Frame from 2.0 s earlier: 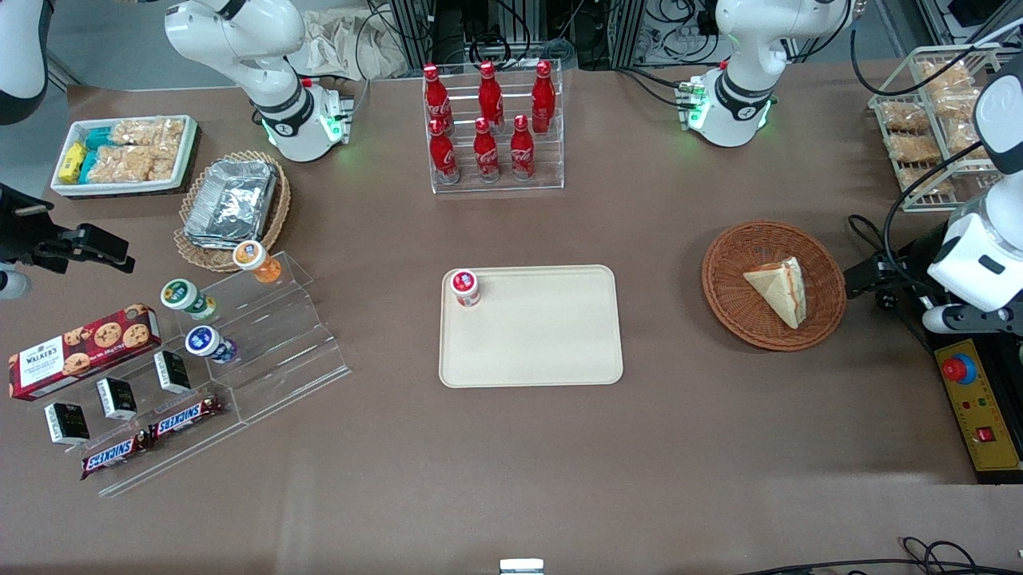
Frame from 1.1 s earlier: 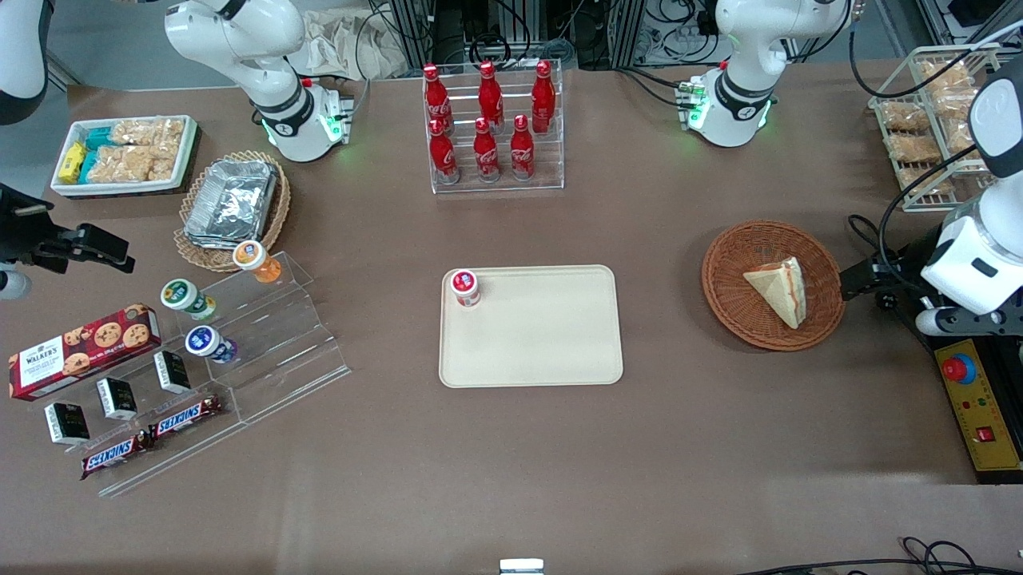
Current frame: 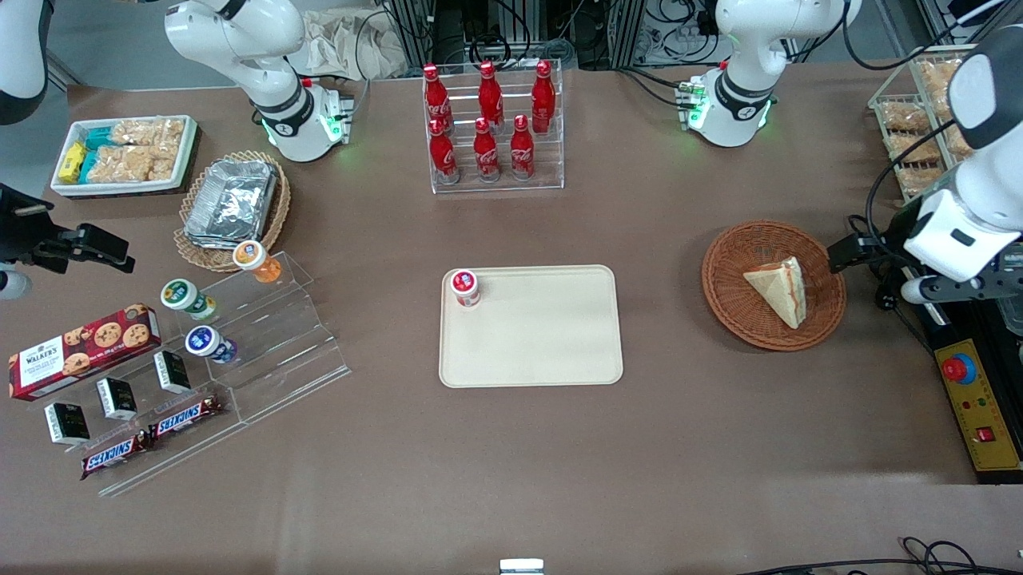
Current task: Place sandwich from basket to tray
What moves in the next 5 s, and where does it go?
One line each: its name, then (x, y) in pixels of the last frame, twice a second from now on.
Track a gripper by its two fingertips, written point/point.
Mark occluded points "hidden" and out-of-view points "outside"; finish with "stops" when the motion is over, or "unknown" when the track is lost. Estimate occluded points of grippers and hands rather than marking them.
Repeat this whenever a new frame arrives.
triangular sandwich: (780, 289) (780, 289) (780, 289) (780, 289) (780, 289) (780, 289) (795, 285) (830, 268) (790, 268) (703, 279) (634, 296)
gripper: (833, 269)/(892, 263) (797, 263)/(842, 247) (783, 277)/(819, 253) (783, 280)/(816, 254) (767, 287)/(798, 262) (770, 291)/(793, 270) (787, 283)/(798, 273) (825, 266)/(835, 257) (782, 264)/(795, 256) (694, 273)/(708, 267) (629, 283)/(643, 279)

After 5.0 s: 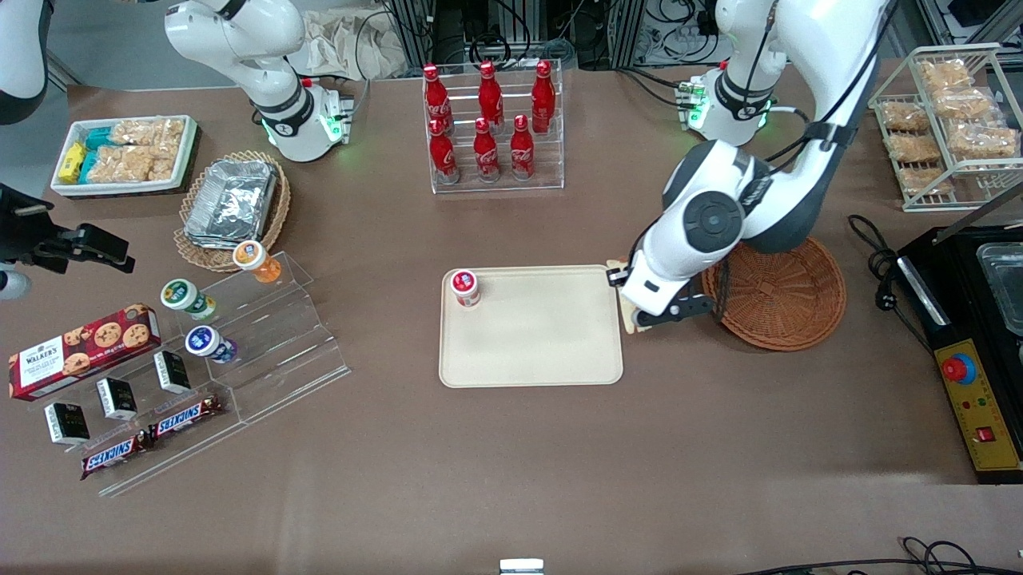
triangular sandwich: (631, 297) (612, 310) hidden (603, 321) stops
gripper: (628, 283)/(641, 280) (608, 298)/(621, 296) (604, 306)/(617, 305) (600, 308)/(618, 307) (589, 310)/(631, 309) (588, 313)/(631, 311) (597, 309)/(642, 306) (644, 297)/(694, 291) (727, 283)/(784, 279) (820, 251)/(883, 252) (862, 237)/(927, 239)

